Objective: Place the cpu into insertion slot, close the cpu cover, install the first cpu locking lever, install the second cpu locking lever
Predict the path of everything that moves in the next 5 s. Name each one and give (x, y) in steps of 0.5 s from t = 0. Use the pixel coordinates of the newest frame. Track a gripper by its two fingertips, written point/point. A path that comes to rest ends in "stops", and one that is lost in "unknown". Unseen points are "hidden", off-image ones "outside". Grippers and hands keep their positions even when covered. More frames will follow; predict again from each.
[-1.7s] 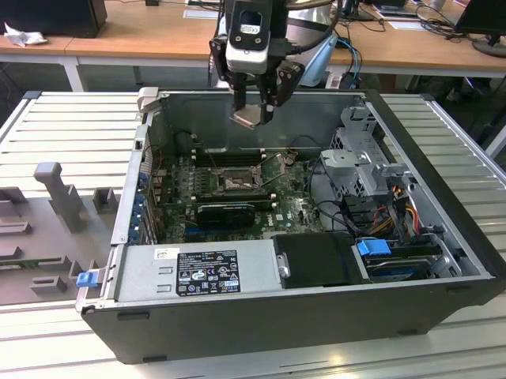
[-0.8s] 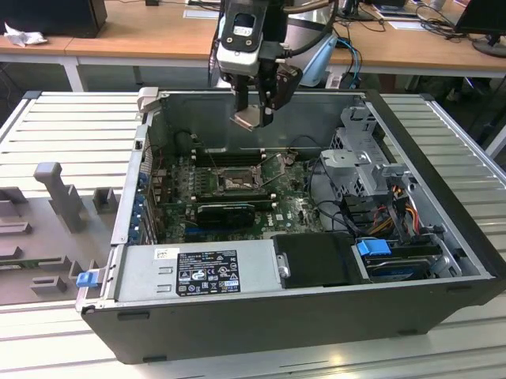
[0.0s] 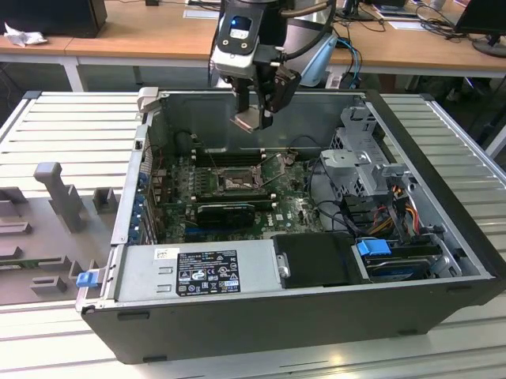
gripper: (264, 137)/(244, 123) (264, 138)/(245, 124) (264, 139)/(246, 124) (264, 140)/(247, 125) (263, 142)/(249, 126) (263, 145)/(250, 128) stops

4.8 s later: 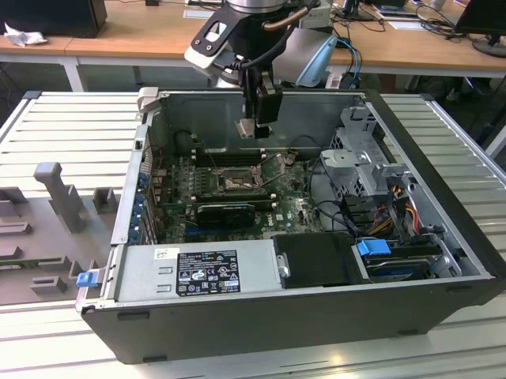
silver cpu chip: (253, 128) (253, 128) (254, 129) (254, 129) (255, 130) (254, 130) (254, 131) (254, 132) (254, 134) (253, 138) (252, 141)
gripper: (261, 148)/(253, 130) (261, 148)/(254, 130) (261, 148)/(254, 130) (260, 149)/(255, 131) (260, 149)/(256, 131) (260, 149)/(256, 131) (259, 150)/(255, 132) (259, 152)/(255, 134) (259, 155)/(255, 136) (258, 158)/(254, 140) (257, 162)/(253, 144)

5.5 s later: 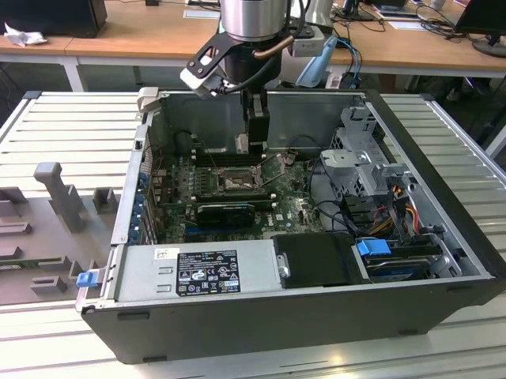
silver cpu chip: (251, 144) (250, 145) (250, 147) (250, 148) (250, 149) (249, 150) (249, 151) (249, 153) (249, 155) stops
gripper: (256, 164)/(253, 146) (256, 165)/(252, 147) (256, 166)/(252, 148) (255, 167)/(252, 149) (255, 169)/(252, 151) (255, 170)/(252, 151) (254, 172)/(251, 153) (254, 174)/(250, 156) stops

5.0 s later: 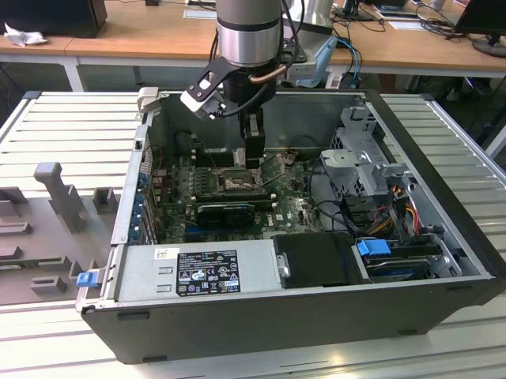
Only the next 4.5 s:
silver cpu chip: (248, 159) (248, 160) (248, 162) (247, 164) (246, 165) stops
gripper: (253, 178)/(250, 160) (253, 179)/(250, 161) (252, 182)/(249, 164) (251, 183)/(248, 165) (251, 184)/(248, 166) (250, 184)/(248, 166) stops

